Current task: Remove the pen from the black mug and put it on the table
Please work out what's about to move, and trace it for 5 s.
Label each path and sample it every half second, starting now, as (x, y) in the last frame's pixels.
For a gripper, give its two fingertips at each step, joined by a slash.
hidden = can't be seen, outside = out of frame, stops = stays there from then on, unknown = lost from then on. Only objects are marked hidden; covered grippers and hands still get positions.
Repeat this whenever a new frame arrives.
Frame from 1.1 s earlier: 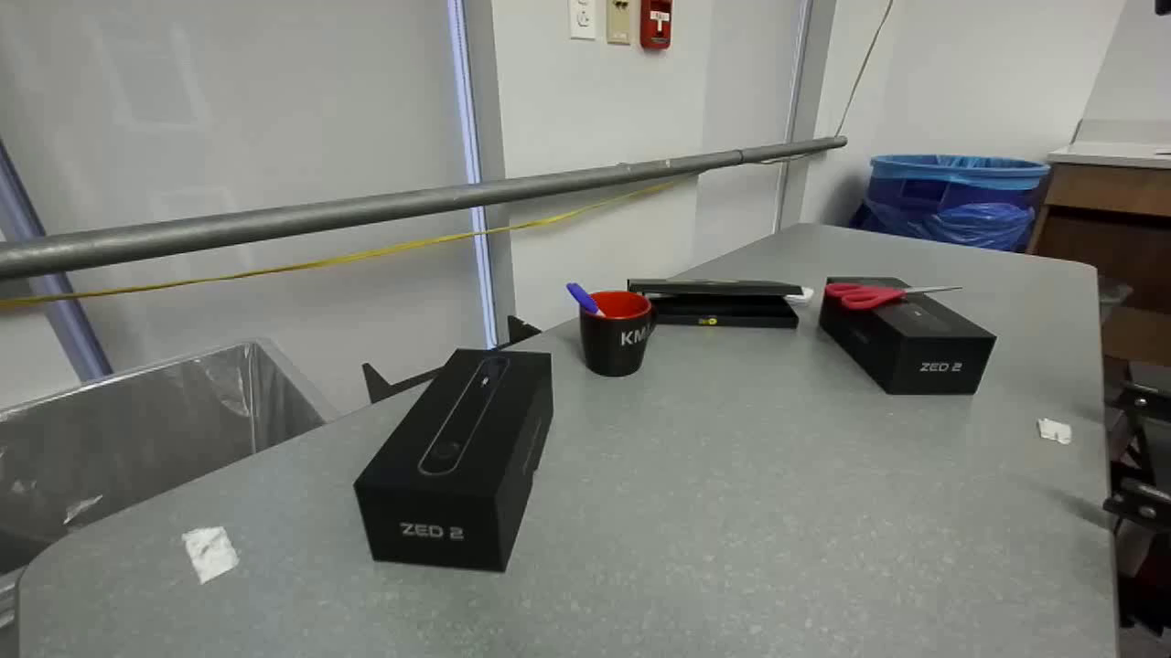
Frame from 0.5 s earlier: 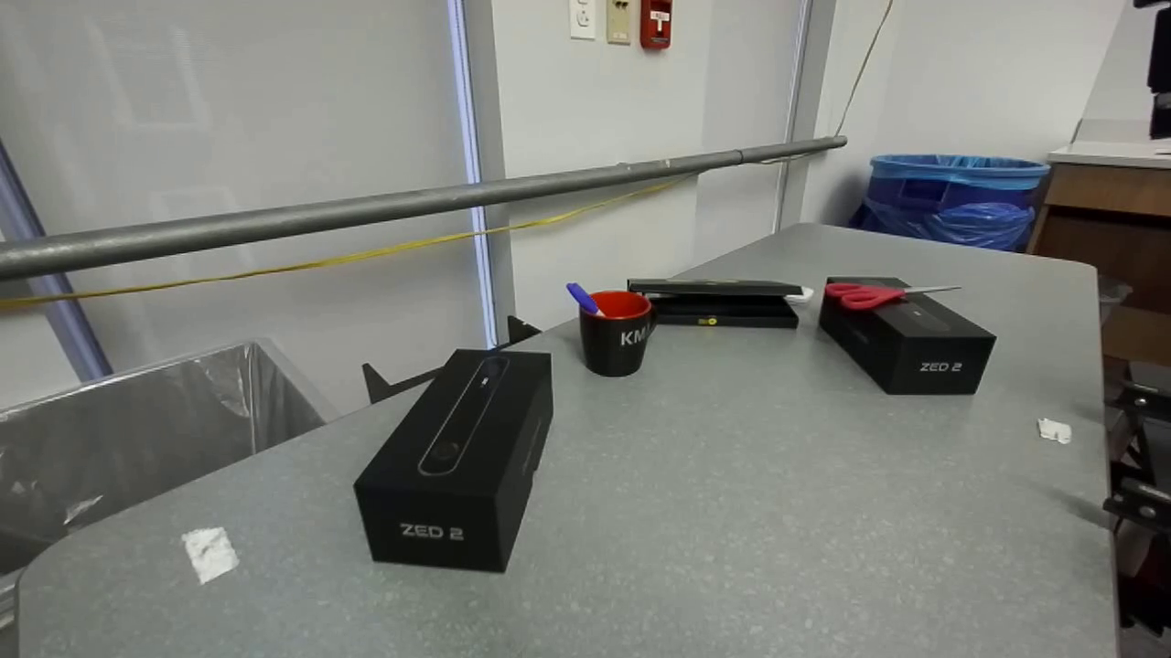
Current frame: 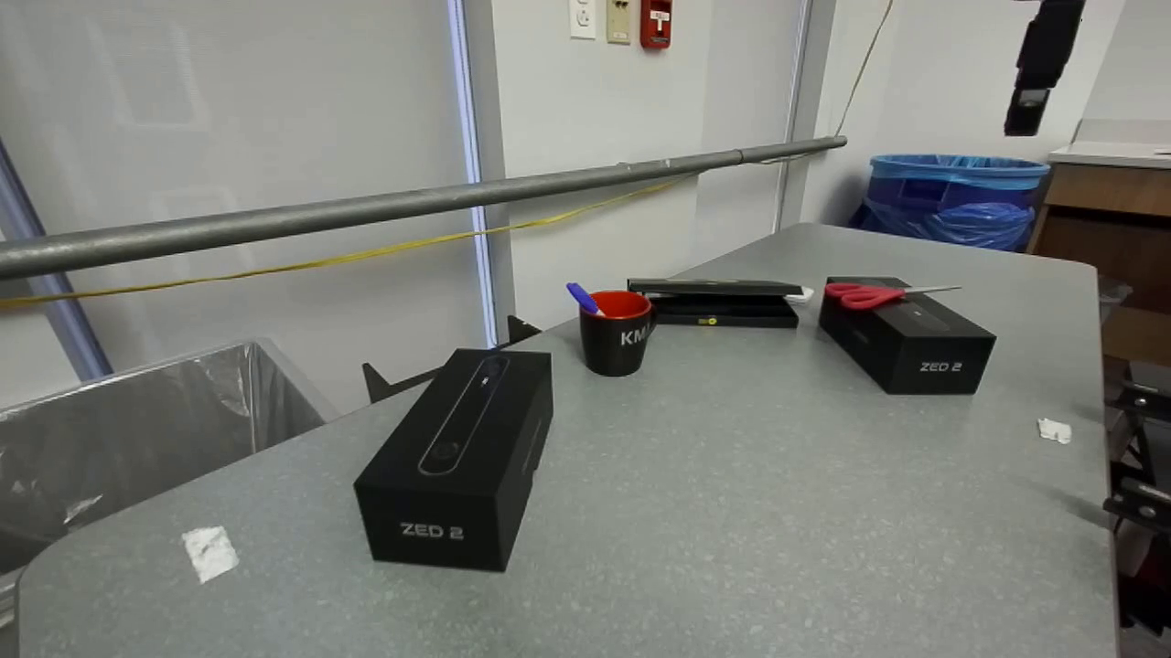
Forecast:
gripper: (1020, 124)/(1021, 133) (997, 128)/(1000, 135) (904, 156)/(904, 171) (773, 163)/(776, 176) (754, 163)/(758, 174) (723, 200)/(729, 214) (657, 233)/(661, 252) (642, 239)/(645, 258) (638, 258)/(643, 280) (619, 265)/(625, 288) (594, 272)/(598, 296)

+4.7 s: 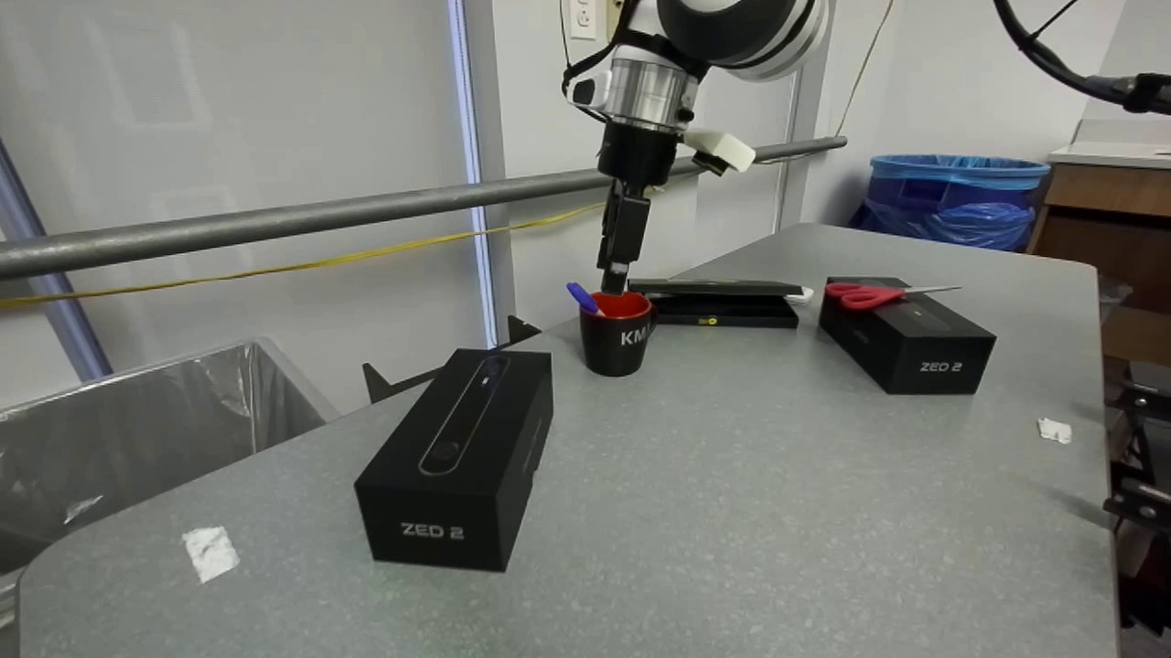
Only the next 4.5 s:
white pen with blue cap: (602, 322) (602, 322) (604, 322) (601, 313) (613, 283) (678, 268) (772, 340) (751, 400) (747, 408) (747, 411)
gripper: (606, 269)/(611, 293) (588, 274)/(590, 298) (578, 289)/(577, 304) (574, 289)/(574, 293) (569, 236)/(569, 240) (649, 214)/(651, 217) (733, 315)/(737, 319) (709, 363)/(713, 372) (694, 349)/(706, 377) (686, 334)/(698, 367)

